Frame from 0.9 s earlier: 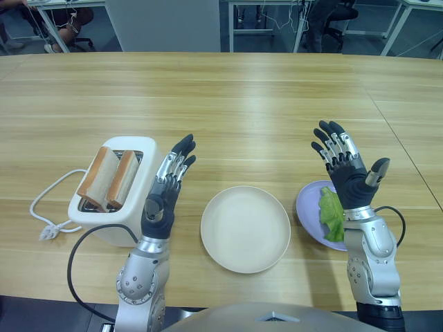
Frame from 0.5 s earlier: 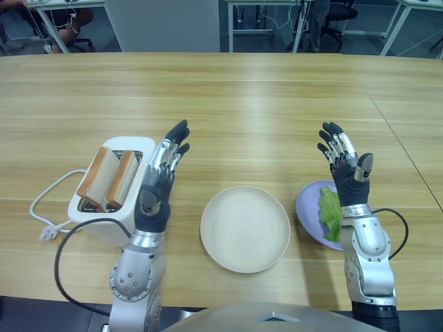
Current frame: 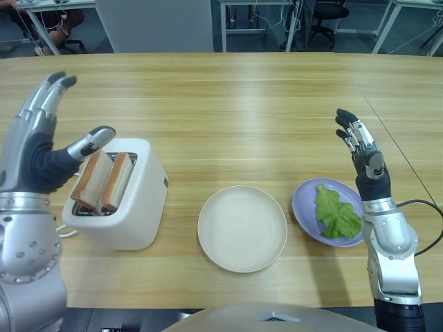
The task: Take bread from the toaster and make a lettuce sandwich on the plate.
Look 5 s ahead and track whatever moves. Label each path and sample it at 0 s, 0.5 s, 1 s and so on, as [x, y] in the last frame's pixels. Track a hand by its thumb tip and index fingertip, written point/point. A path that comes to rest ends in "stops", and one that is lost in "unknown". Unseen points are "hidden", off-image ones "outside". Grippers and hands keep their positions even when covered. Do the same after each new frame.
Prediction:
bread slice: [101, 181] [101, 181] [102, 173] [104, 150] [152, 128] [240, 176] [259, 240] [253, 241] stops
bread slice: [125, 181] [125, 181] [125, 181] [125, 181] [125, 181] [125, 181] [125, 181] [125, 181] [125, 181] [125, 181] [125, 172]
green lettuce leaf: [341, 216] [341, 216] [341, 216] [344, 216] [347, 209] [342, 190] [325, 168] [276, 189] [252, 233] [246, 242] [247, 241]
beige plate: [246, 229] [246, 229] [246, 229] [246, 229] [246, 229] [246, 229] [255, 239] [251, 239] stops
left robot hand: [113, 131]/[75, 79] [106, 182]/[64, 160] [104, 175]/[77, 150] [102, 147]/[83, 131] [146, 118]/[124, 96] [237, 164]/[223, 146] [256, 220]/[247, 205] [260, 194]/[243, 154] [162, 161]/[116, 108] [154, 188]/[120, 163] [129, 163]/[113, 144]
right robot hand: [377, 160]/[338, 109] [361, 171]/[341, 120] [337, 188]/[333, 144] [333, 214]/[337, 178] [342, 217]/[339, 196] [344, 198]/[338, 181] [327, 181]/[324, 163] [279, 201]/[273, 183] [255, 245]/[244, 227] [249, 273]/[235, 232] [265, 258]/[245, 200]

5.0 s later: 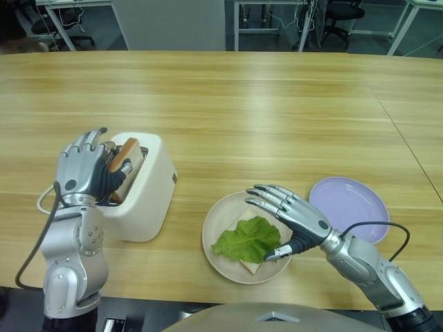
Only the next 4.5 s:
bread slice: [250, 241] [250, 241] [250, 241] [250, 241] [250, 241] [250, 241] [250, 241] [250, 240] [245, 218] [243, 186]
bread slice: [125, 172] [168, 187] [210, 203] [253, 218] [250, 229] [248, 236] [249, 233] [249, 228] [244, 208] [242, 177]
green lettuce leaf: [247, 241] [247, 241] [247, 241] [247, 241] [247, 244] [247, 245] [248, 244] [248, 242] [243, 221] [241, 188]
beige plate: [248, 238] [248, 238] [248, 238] [248, 238] [248, 238] [248, 238] [248, 238] [248, 236] [244, 214] [244, 182]
left robot hand: [129, 163]/[113, 144] [168, 173]/[157, 159] [208, 184]/[200, 174] [247, 195]/[243, 190] [245, 210]/[236, 202] [246, 197]/[229, 164] [229, 243]/[225, 215] [211, 290]/[221, 273] [214, 268]/[223, 254] [217, 217]/[223, 206]
right robot hand: [265, 258]/[245, 200] [275, 272]/[251, 208] [286, 287]/[256, 216] [296, 301]/[262, 223] [279, 299]/[252, 238] [268, 297]/[245, 247] [283, 300]/[268, 272] [292, 303]/[283, 290] [276, 274]/[267, 261] [268, 226]/[262, 214]

